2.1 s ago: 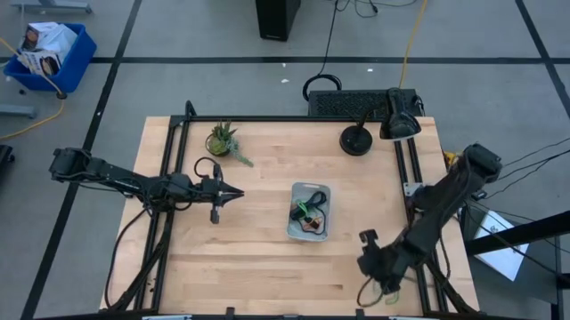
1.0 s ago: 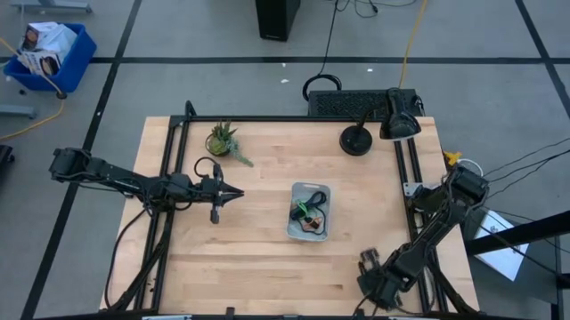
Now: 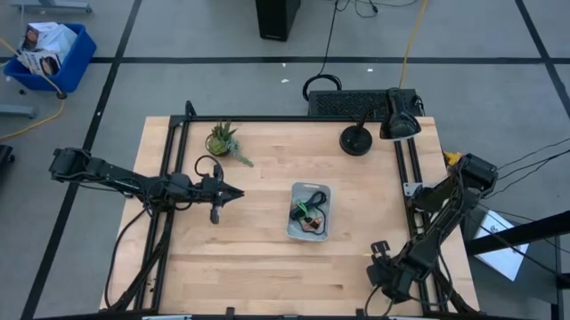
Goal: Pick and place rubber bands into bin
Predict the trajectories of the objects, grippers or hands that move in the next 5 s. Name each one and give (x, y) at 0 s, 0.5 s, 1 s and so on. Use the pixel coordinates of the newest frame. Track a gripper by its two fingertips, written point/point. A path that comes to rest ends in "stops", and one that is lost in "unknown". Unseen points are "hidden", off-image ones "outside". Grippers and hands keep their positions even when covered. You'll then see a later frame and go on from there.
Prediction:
robot's right gripper: (379, 282)/(377, 275) (378, 280)/(375, 272) (378, 285)/(376, 281) (382, 293)/(377, 283) (374, 288)/(372, 284) (366, 274)/(366, 274) (364, 255)/(364, 255) (337, 237)/(337, 237) (315, 218)/(315, 218) (311, 214)/(311, 213) (310, 221)/(308, 210)

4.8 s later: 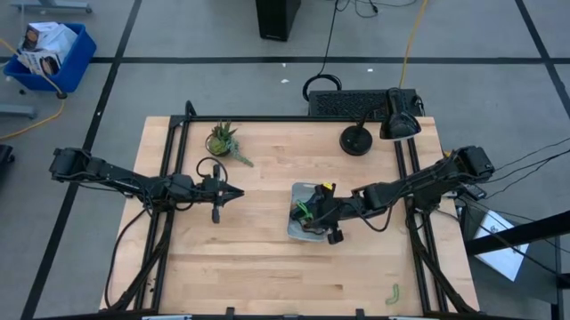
robot's right gripper: (310, 220)/(308, 212) (311, 223)/(309, 213) (337, 219)/(337, 219) (359, 244)/(359, 244) (393, 286)/(393, 284) (401, 305)/(396, 290) (400, 294)/(395, 282) (398, 284)/(397, 282) (386, 264)/(386, 264) (338, 232)/(338, 232) (315, 207)/(315, 207)

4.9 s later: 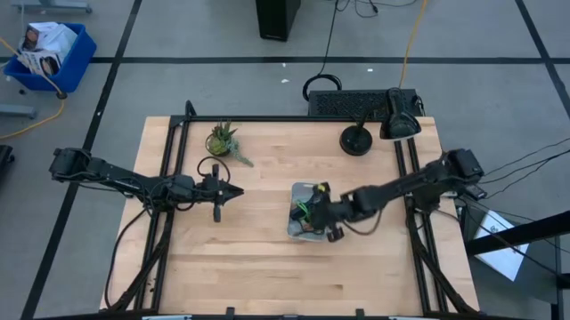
robot's left gripper: (244, 190)/(244, 193) (244, 190)/(244, 193) (244, 189)/(244, 192) (232, 185)/(232, 186) (229, 179)/(229, 179) (229, 174)/(229, 174) stops
robot's right gripper: (312, 213)/(312, 212) (311, 210)/(310, 203) (312, 208)/(310, 196) (349, 189)/(349, 189) (357, 188)/(357, 188) stops

